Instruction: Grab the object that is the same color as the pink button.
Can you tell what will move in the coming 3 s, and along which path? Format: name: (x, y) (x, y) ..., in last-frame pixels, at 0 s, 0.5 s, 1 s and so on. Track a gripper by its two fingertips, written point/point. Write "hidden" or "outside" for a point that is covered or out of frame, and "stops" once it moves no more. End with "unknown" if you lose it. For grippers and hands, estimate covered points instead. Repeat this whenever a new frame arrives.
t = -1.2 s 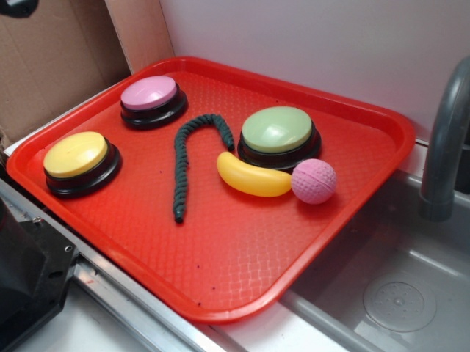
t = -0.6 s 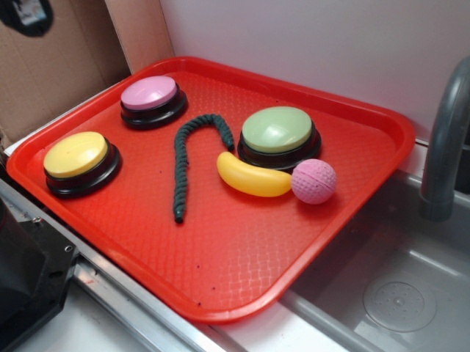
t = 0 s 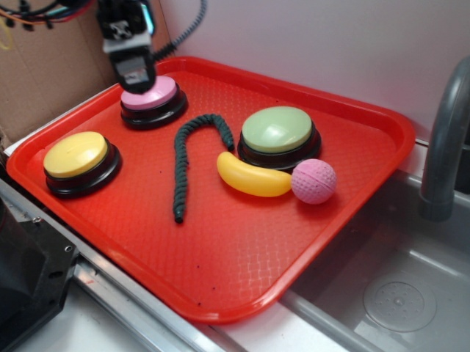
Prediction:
pink dimpled ball: (314, 181) (314, 182) (318, 184) (321, 186) (298, 165) (236, 110) (174, 54)
yellow toy banana: (253, 178) (253, 178) (253, 178) (253, 178) (249, 178) (239, 177) (228, 177)
robot's right gripper: (148, 38)/(150, 78) (256, 76)/(245, 122) (329, 133)/(303, 173) (354, 174)/(325, 212) (341, 184)/(322, 209) (275, 108)/(273, 128) (180, 51)/(195, 61)

